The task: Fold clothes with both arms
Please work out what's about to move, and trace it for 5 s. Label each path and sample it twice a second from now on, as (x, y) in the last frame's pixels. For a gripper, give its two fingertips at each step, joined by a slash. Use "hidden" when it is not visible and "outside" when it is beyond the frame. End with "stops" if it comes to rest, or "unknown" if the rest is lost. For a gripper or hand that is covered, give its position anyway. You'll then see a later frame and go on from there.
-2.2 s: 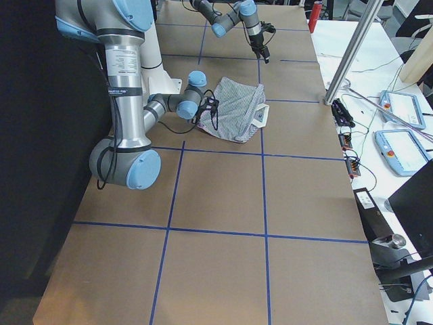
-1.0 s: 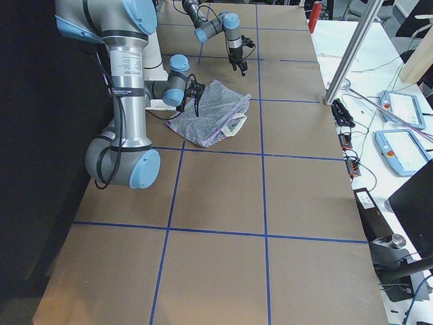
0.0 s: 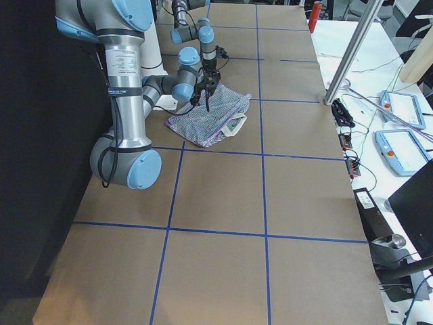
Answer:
striped shirt with white collar: (211, 114) (211, 114) (213, 113) (217, 110) (228, 105) (238, 100) (241, 99) (244, 98) stops
robot's left gripper: (210, 78)/(218, 84) (213, 79)/(219, 85) (218, 82)/(218, 82) (231, 76)/(232, 76) (252, 74)/(252, 74) (274, 78)/(274, 78) (284, 78)/(285, 78) (286, 77)/(290, 79) (280, 72)/(287, 77) (267, 61)/(272, 67) (263, 55)/(267, 61)
robot's right gripper: (206, 91)/(199, 105) (206, 91)/(199, 105) (206, 91)/(199, 105) (206, 89)/(199, 103) (207, 88)/(200, 103) (207, 88)/(200, 103) (207, 89)/(200, 103) (208, 91)/(201, 105) (211, 94)/(205, 108) (215, 92)/(212, 103) (215, 91)/(214, 101)

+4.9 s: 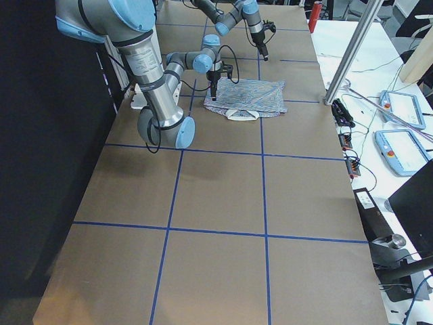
robot's right gripper: (215, 91)/(214, 101) (213, 95)/(214, 103) (210, 99)/(211, 106) (208, 101)/(210, 108) (207, 103)/(209, 109) (206, 108)/(207, 115) (206, 111)/(208, 119) (218, 100)/(221, 108) (226, 100)/(229, 108) (227, 104)/(230, 112) (229, 110)/(233, 118)

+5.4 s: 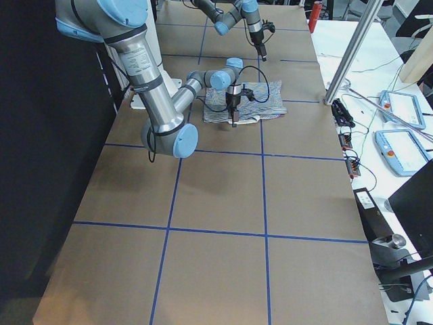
robot's left gripper: (261, 56)/(265, 62) (261, 56)/(265, 62) (260, 56)/(264, 62) (260, 56)/(265, 62) (261, 56)/(265, 62) (260, 56)/(264, 61) (246, 58)/(251, 62) (218, 72)/(225, 78) (212, 79)/(219, 86) stops
robot's right gripper: (230, 119)/(234, 127) (234, 117)/(238, 125) (251, 106)/(256, 114) (259, 111)/(264, 118) (264, 116)/(271, 123) (273, 125)/(281, 133) (266, 111)/(272, 121) (256, 103)/(259, 115) (253, 101)/(256, 113) stops

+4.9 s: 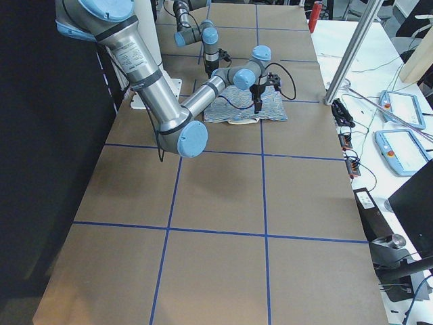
robot's left gripper: (212, 81)/(218, 87) (212, 82)/(217, 87) (213, 84)/(215, 87) (213, 84)/(214, 84) (212, 79)/(212, 79) stops
robot's right gripper: (253, 101)/(256, 113) (253, 101)/(256, 113) (253, 102)/(255, 114) (252, 101)/(255, 114) (249, 97)/(250, 110) (237, 90)/(230, 101) (224, 94)/(213, 102) (217, 101)/(205, 108) (213, 104)/(202, 110) stops

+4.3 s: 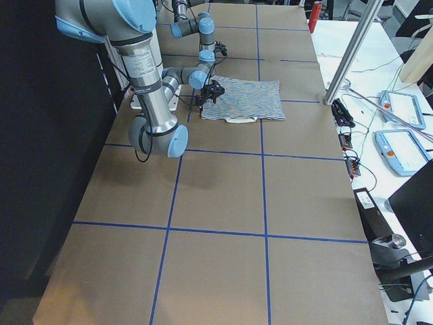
robot's left gripper: (212, 79)/(212, 79) (212, 79)/(212, 79) (212, 79)/(212, 79) (212, 78)/(212, 79) (212, 78)/(212, 79) (210, 75)/(210, 75) (202, 71)/(202, 71) (202, 70)/(202, 70) (217, 68)/(217, 68) (228, 68)/(228, 69) (256, 67)/(257, 68)
robot's right gripper: (214, 104)/(202, 110) (215, 105)/(203, 112) (215, 106)/(203, 112) (211, 106)/(207, 109) (210, 106)/(209, 106) (209, 101)/(208, 102) (199, 96)/(199, 97) (203, 96)/(202, 96) (219, 96)/(218, 97) (234, 95)/(233, 96) (261, 96)/(259, 98)

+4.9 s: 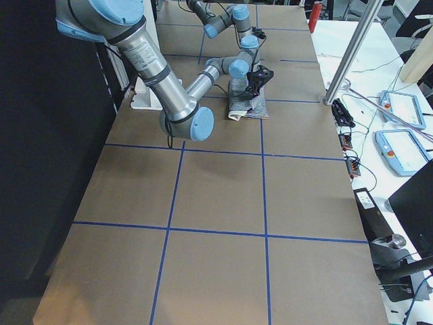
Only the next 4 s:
robot's left gripper: (252, 67)/(253, 68) (267, 60)/(273, 64) (264, 56)/(271, 60) (256, 65)/(263, 69) (254, 78)/(262, 82) (258, 84)/(266, 88) (261, 86)/(269, 89) (278, 76)/(285, 80) (285, 59)/(291, 62)
robot's right gripper: (257, 96)/(256, 97) (279, 95)/(272, 103) (279, 93)/(271, 103) (277, 95)/(273, 106) (284, 102)/(282, 115) (286, 105)/(284, 118) (286, 104)/(284, 118) (281, 106)/(279, 120) (277, 115)/(276, 130)

